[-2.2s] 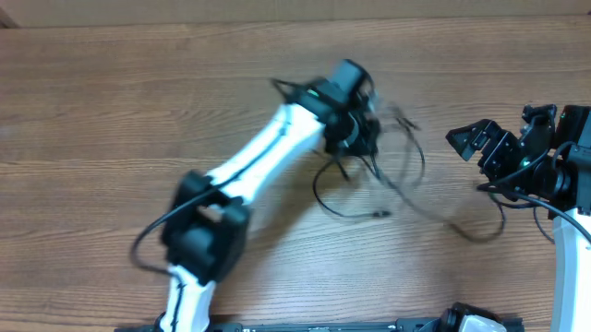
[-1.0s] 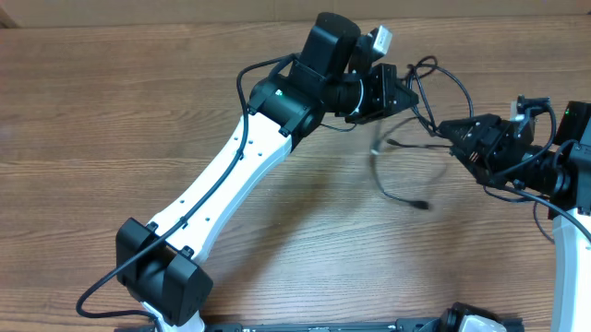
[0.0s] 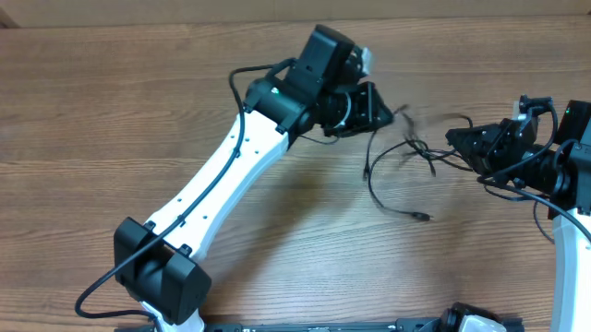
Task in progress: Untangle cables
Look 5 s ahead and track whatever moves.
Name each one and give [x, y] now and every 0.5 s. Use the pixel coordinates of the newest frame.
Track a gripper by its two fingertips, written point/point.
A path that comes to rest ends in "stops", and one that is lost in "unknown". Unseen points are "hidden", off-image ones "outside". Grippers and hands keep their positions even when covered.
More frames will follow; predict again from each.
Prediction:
short black cable: [401, 162] [401, 163] [400, 164] [393, 176] [394, 180] [393, 181] [388, 181] [383, 181] [375, 177] [363, 173] [358, 173]
black cable with silver plug: [425, 144] [423, 145] [420, 147] [406, 155] [401, 158] [395, 160] [385, 158] [375, 156] [366, 149] [352, 142] [350, 144]
robot's left gripper: [382, 120]/[391, 118] [360, 123]/[383, 119] [372, 132]/[392, 133] [376, 128]/[394, 130] [376, 110]/[404, 117] [377, 125]/[410, 139] [361, 118]/[400, 132] [329, 117]/[374, 130] [283, 107]/[328, 112] [258, 99]/[303, 103] [198, 88]/[244, 87]
robot's right gripper: [444, 138]/[444, 138] [444, 138]/[444, 138] [433, 130]/[433, 130] [426, 130]/[426, 130] [424, 132]/[424, 132] [409, 136]/[409, 136] stops

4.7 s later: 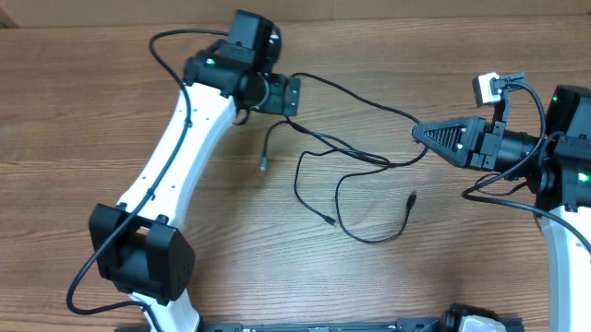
black cable with silver plug: [345, 140] [353, 146] [361, 152] [383, 126] [445, 92] [531, 115] [542, 122] [554, 128] [565, 135] [564, 130] [562, 125]
robot's left gripper: [243, 94]/[289, 98] [166, 88]/[212, 83] [167, 91]/[210, 84] [214, 96]/[252, 92] [239, 107]/[277, 105] stops
robot's right gripper: [409, 132]/[409, 132] [409, 131]/[409, 131] [409, 129]/[409, 129] [439, 46]/[439, 46] outside outside outside outside outside [574, 80]/outside [571, 73]/outside

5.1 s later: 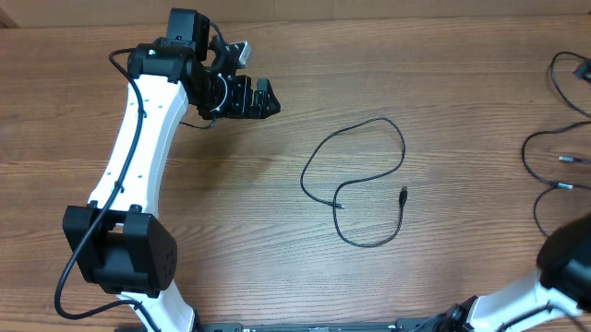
short black cable: [358, 180] [358, 180] [358, 180] [358, 180] [358, 180] [359, 176] [363, 159] [367, 142] [440, 50] [469, 37] [493, 65]
robot's right gripper: [576, 64]/outside [488, 60]/[537, 78] [445, 67]/[495, 72] [415, 90]/[456, 88] [396, 123]/[426, 119] [371, 144]/[397, 137] [386, 145]/[386, 145] [396, 115]/[396, 115] outside outside outside

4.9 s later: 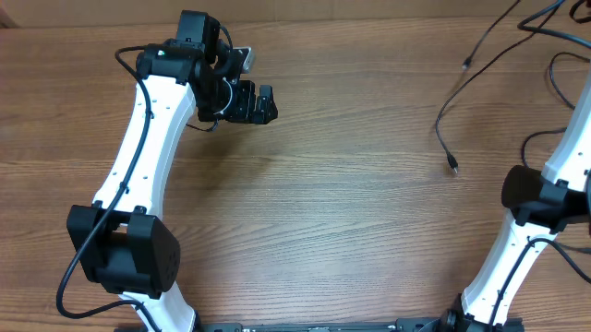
short black cable: [489, 63] [510, 72] [509, 89] [509, 92] [510, 96] stops
robot's right gripper: outside [527, 15]/[527, 15] [491, 80]/[492, 80] [460, 92]/[499, 101] [475, 82]/[519, 91] [519, 22]/[579, 36] [461, 72]/[520, 79] stops

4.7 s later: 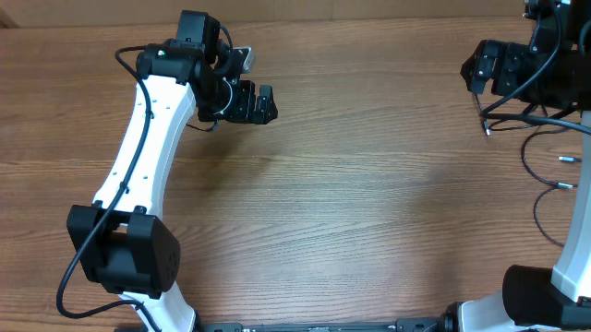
robot's left gripper: [235, 113]/[276, 114] [223, 115]/[266, 117] [235, 80]/[282, 90] [227, 57]/[279, 78] [192, 109]/[247, 133] [167, 169]/[221, 183] [168, 191]/[217, 197] stops
robot's right gripper: [460, 75]/[519, 81] [460, 75]/[519, 81] [460, 75]/[519, 81] [460, 75]/[519, 81] [460, 75]/[519, 81] [460, 75]/[519, 81] [460, 75]/[519, 81] [460, 75]/[519, 81] [460, 75]/[519, 81] [460, 75]/[519, 81] [452, 42]/[508, 48]

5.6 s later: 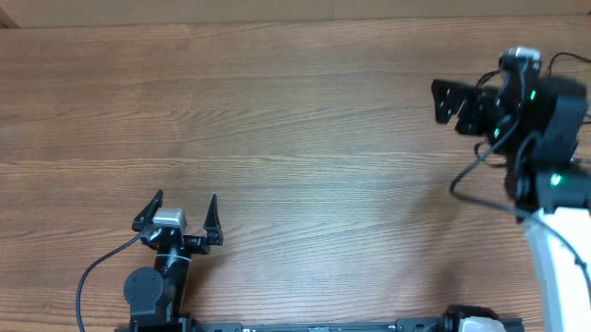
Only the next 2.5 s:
robot's right gripper: [428, 92]/[475, 95] [429, 129]/[479, 122] [425, 170]/[470, 166] [419, 189]/[465, 184] stops

